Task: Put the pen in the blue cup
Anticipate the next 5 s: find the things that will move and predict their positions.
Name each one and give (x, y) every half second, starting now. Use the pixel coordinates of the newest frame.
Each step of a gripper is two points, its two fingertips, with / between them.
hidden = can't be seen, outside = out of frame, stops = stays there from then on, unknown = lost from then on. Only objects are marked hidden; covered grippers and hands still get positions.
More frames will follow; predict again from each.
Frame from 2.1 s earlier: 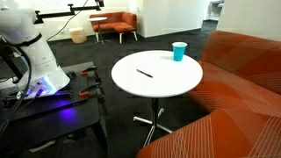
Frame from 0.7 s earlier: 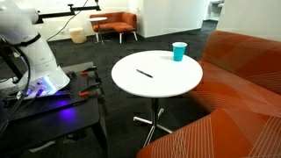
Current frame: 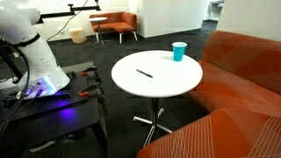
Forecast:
gripper: outside (130, 13)/(139, 5) (130, 19)/(140, 12) (134, 26)/(144, 19) (134, 42)/(144, 36) (138, 54)/(149, 49) (143, 65)/(154, 59) (142, 68)/(152, 63) (139, 71)/(150, 66) (140, 74)/(151, 69) (142, 77)/(153, 72)

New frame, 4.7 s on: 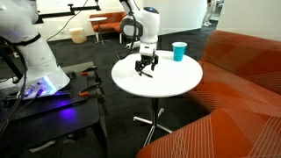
black pen: (144, 73) (145, 73) (145, 73) (145, 70) (145, 61) (145, 52) (148, 44) (153, 36) (157, 28) hidden hidden
gripper: (141, 75)/(152, 70) (143, 77)/(152, 72) (145, 76)/(152, 72) (146, 74)/(149, 73) (144, 72)/(146, 71) (146, 57)/(147, 56) (143, 43)/(144, 43) (143, 34)/(144, 33) (154, 27)/(155, 26) (163, 22)/(165, 21) (168, 24)/(169, 23)

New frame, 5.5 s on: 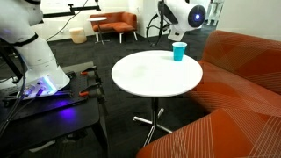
gripper: (168, 26)/(169, 25) (169, 30)/(170, 29) (170, 31)/(172, 30) (172, 34)/(174, 33) (174, 35)/(176, 34) (176, 35)/(178, 34) (177, 38)/(178, 38) (177, 42)/(179, 42) (177, 43)/(181, 42) (173, 43)/(185, 40) (173, 40)/(185, 36)

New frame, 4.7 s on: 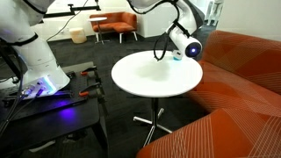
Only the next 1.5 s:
gripper: (173, 42)/(185, 39) (171, 37)/(184, 32) (163, 30)/(176, 23) (155, 25)/(168, 17)

